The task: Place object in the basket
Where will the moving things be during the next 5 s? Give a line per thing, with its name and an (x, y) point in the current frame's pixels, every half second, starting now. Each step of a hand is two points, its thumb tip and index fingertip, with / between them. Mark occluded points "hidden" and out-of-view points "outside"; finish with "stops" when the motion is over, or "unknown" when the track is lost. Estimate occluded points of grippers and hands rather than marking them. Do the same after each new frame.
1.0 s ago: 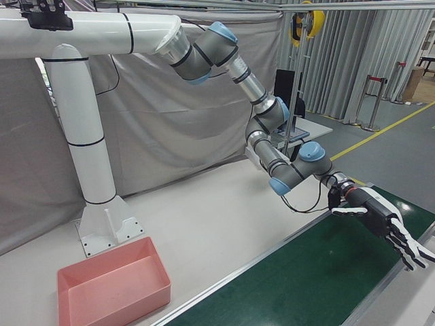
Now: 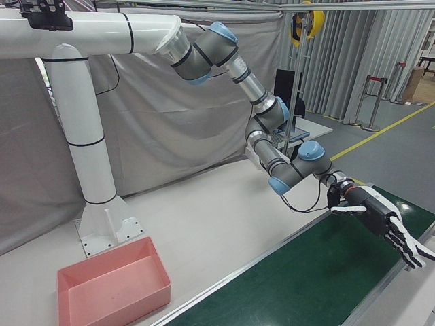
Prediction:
five-fingered robot hand: (332, 209)/(434, 258) (331, 209)/(434, 258) (331, 209)/(434, 258) (330, 209)/(434, 258) (330, 209)/(434, 258) (329, 211)/(433, 261) (327, 213)/(431, 264) (326, 214)/(430, 266) (325, 213)/(429, 267) (323, 212)/(427, 267) (304, 223)/(400, 284)

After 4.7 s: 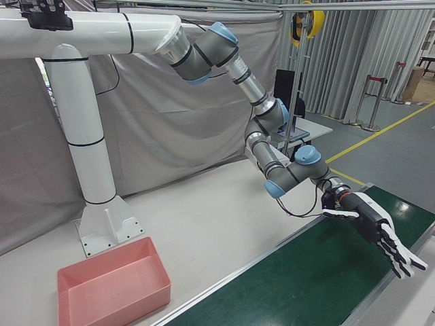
bottle with yellow cap: hidden hidden (198, 323) (212, 318) (231, 311) (225, 303) (214, 292) (164, 273) (112, 254) (92, 246) (99, 255)
five-fingered robot hand: (323, 212)/(427, 268) (294, 230)/(385, 293) (264, 248)/(344, 319) (237, 257)/(302, 325) (209, 262)/(261, 325) (203, 291)/(219, 320) (197, 278)/(204, 308) (158, 257)/(151, 289) (117, 236)/(95, 269) (101, 228)/(74, 259) (101, 223)/(72, 262)

